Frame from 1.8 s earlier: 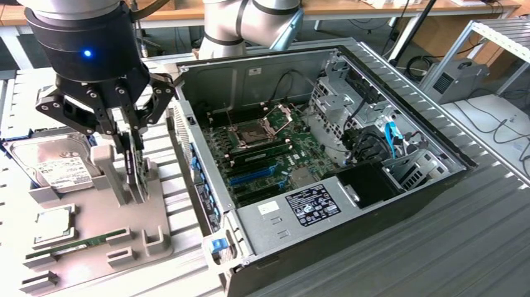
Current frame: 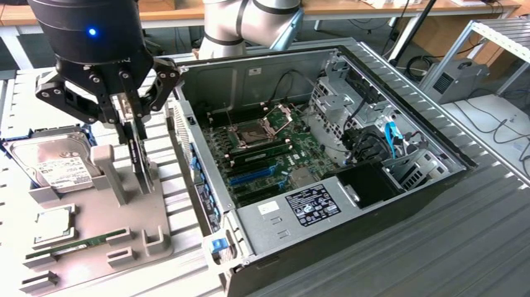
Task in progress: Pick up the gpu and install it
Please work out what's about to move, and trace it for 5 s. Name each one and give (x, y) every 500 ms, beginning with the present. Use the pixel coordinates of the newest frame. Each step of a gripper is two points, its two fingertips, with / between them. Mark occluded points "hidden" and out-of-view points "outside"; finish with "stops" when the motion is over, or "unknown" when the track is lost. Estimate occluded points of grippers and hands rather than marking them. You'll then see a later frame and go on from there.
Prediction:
black graphics card: (137, 148) (136, 145) (136, 142) (136, 139) (137, 138) (139, 138) (143, 137) (149, 135) (154, 134) (161, 133) (167, 132)
gripper: (141, 136)/(128, 139) (141, 132)/(127, 135) (141, 128)/(127, 131) (140, 126)/(126, 129) (140, 126)/(126, 129) (143, 125)/(129, 129) (147, 125)/(133, 128) (153, 123)/(139, 126) (159, 122)/(146, 125) (165, 121)/(152, 124) (171, 120)/(158, 123)

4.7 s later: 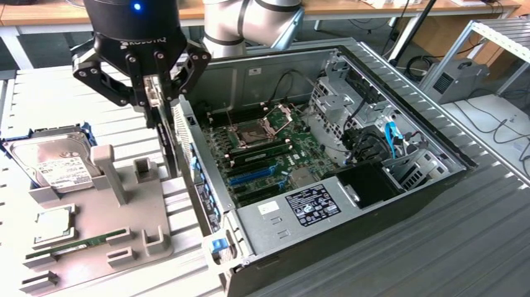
black graphics card: (163, 132) (170, 131) (176, 131) (183, 130) (188, 129) (190, 129) (190, 128) (190, 127) (191, 125) (193, 123) (199, 122)
gripper: (168, 121)/(154, 123) (174, 119)/(161, 122) (179, 118)/(167, 121) (184, 117)/(172, 120) (192, 116)/(179, 118) (193, 115)/(181, 118) (194, 115)/(181, 118) (194, 113)/(181, 116) (194, 112)/(181, 114) (195, 110)/(183, 113) (200, 109)/(188, 112)

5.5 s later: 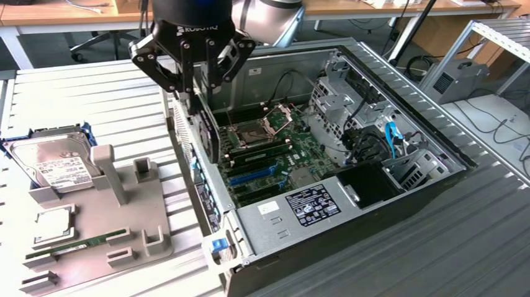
black graphics card: (205, 120) (212, 119) (217, 118) (221, 118) (226, 117) (231, 116) (235, 115) (238, 115) (241, 114) stops
gripper: (207, 108)/(195, 110) (214, 107)/(202, 109) (219, 106)/(207, 108) (223, 105)/(211, 108) (227, 104)/(216, 107) (231, 104)/(220, 106) (235, 103)/(224, 106) (239, 102)/(228, 105) (242, 102)/(231, 104) stops

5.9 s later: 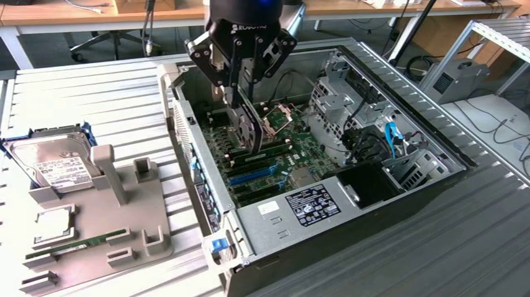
black graphics card: (245, 113) (248, 113) (250, 112) (252, 112) (255, 112) (257, 112) (258, 112) (259, 112) (261, 112) (264, 112) (266, 112)
gripper: (246, 102)/(235, 104) (248, 101)/(237, 104) (250, 101)/(240, 103) (253, 100)/(243, 103) (256, 100)/(245, 102) (257, 100)/(247, 102) (258, 100)/(248, 102) (260, 100)/(249, 102) (262, 100)/(252, 102) (264, 100)/(254, 102) (267, 100)/(257, 102)

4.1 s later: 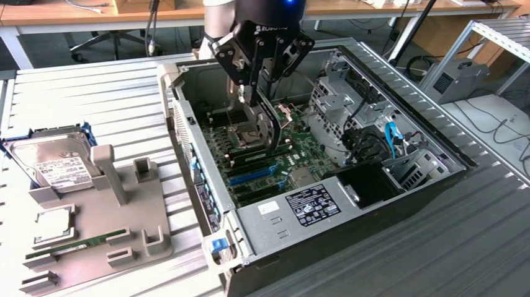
black graphics card: (262, 112) (264, 112) (267, 113) (269, 113) (271, 113) (273, 113) (275, 113) (278, 113) (282, 113) (285, 113) (289, 113)
gripper: (263, 100)/(252, 102) (264, 100)/(254, 102) (267, 100)/(257, 103) (270, 101)/(261, 103) (273, 101)/(263, 103) (275, 101)/(265, 103) (277, 101)/(267, 104) (278, 102)/(268, 104) (279, 102)/(269, 104) (280, 102)/(271, 104) (283, 103)/(274, 105)

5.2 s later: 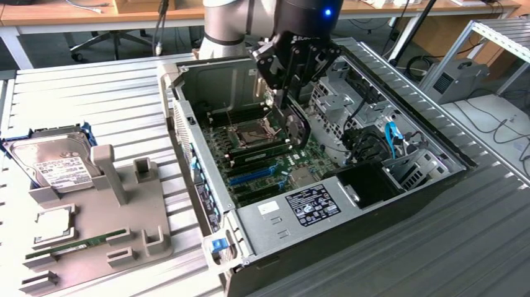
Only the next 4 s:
black graphics card: (290, 113) (298, 114) (306, 116) (311, 117) (312, 118) stops
gripper: (288, 103)/(279, 105) (305, 102)/(296, 104) (312, 105)/(304, 107) (314, 107)/(306, 109) (316, 108)/(308, 110) stops

